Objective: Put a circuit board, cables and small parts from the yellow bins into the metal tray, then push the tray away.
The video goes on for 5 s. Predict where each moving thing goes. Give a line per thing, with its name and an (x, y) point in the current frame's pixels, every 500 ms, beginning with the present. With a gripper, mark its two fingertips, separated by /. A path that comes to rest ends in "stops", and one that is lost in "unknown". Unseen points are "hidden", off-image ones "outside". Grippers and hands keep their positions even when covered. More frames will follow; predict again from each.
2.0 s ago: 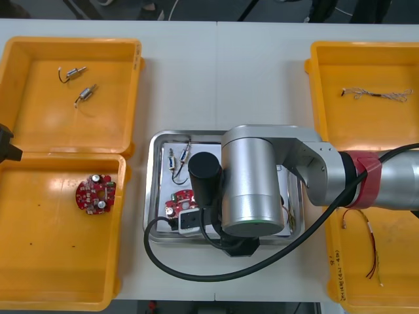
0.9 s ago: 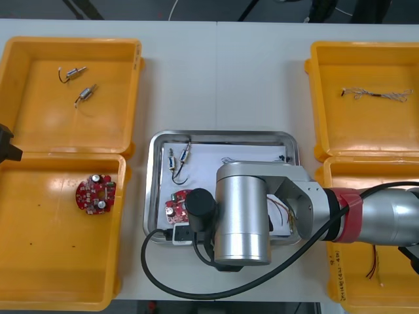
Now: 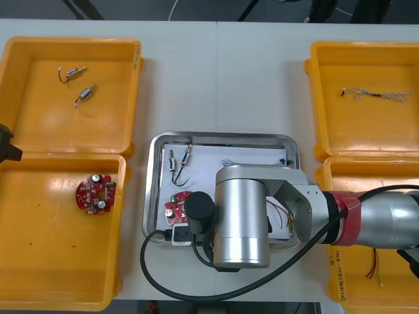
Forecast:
metal tray: (223, 190) (223, 180) (223, 171) (223, 162) (222, 140) (220, 119) (221, 102) (221, 85) (218, 74) (217, 66) (220, 59)
red circuit board: (183, 207) (184, 198) (185, 189) (186, 181) (185, 159) (183, 137) (185, 120) (187, 102) (185, 93) (184, 85) (188, 78)
small metal cylinder with wire: (173, 167) (173, 158) (174, 149) (175, 141) (174, 120) (174, 100) (176, 83) (179, 66) (176, 58) (174, 52) (177, 45)
small metal cylinder with wire: (185, 159) (185, 150) (186, 142) (187, 133) (186, 114) (185, 94) (188, 78) (191, 61) (187, 53) (185, 46) (188, 40)
bundled gray cable: (253, 166) hidden hidden hidden hidden (250, 103) (251, 88) (252, 72) (248, 62) (246, 54) (248, 47)
multicolored cable: (260, 211) (260, 201) (259, 192) (259, 182) (256, 162) (253, 141) (252, 124) (252, 107) (248, 95) (247, 85) (251, 77)
robot's right gripper: (224, 247)/(224, 240) (222, 243)/(222, 235) (224, 233)/(223, 226) (225, 215)/(226, 208) (224, 193)/(224, 187) (219, 166)/(220, 160) (222, 147)/(222, 142) (219, 128)/(219, 123) (216, 115)/(217, 111) (214, 108)/(214, 104) (219, 97)/(219, 93)

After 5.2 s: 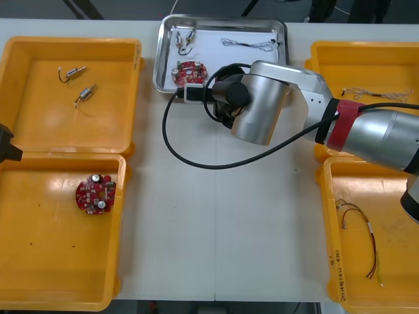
robot's right gripper: (220, 94)/(221, 90) (219, 104)/(221, 85) (223, 116)/(224, 96) (215, 133)/(218, 110) (239, 145)/(249, 121) (275, 134)/(295, 117) (327, 133)/(352, 128) (388, 137)/(414, 138) outside outside outside

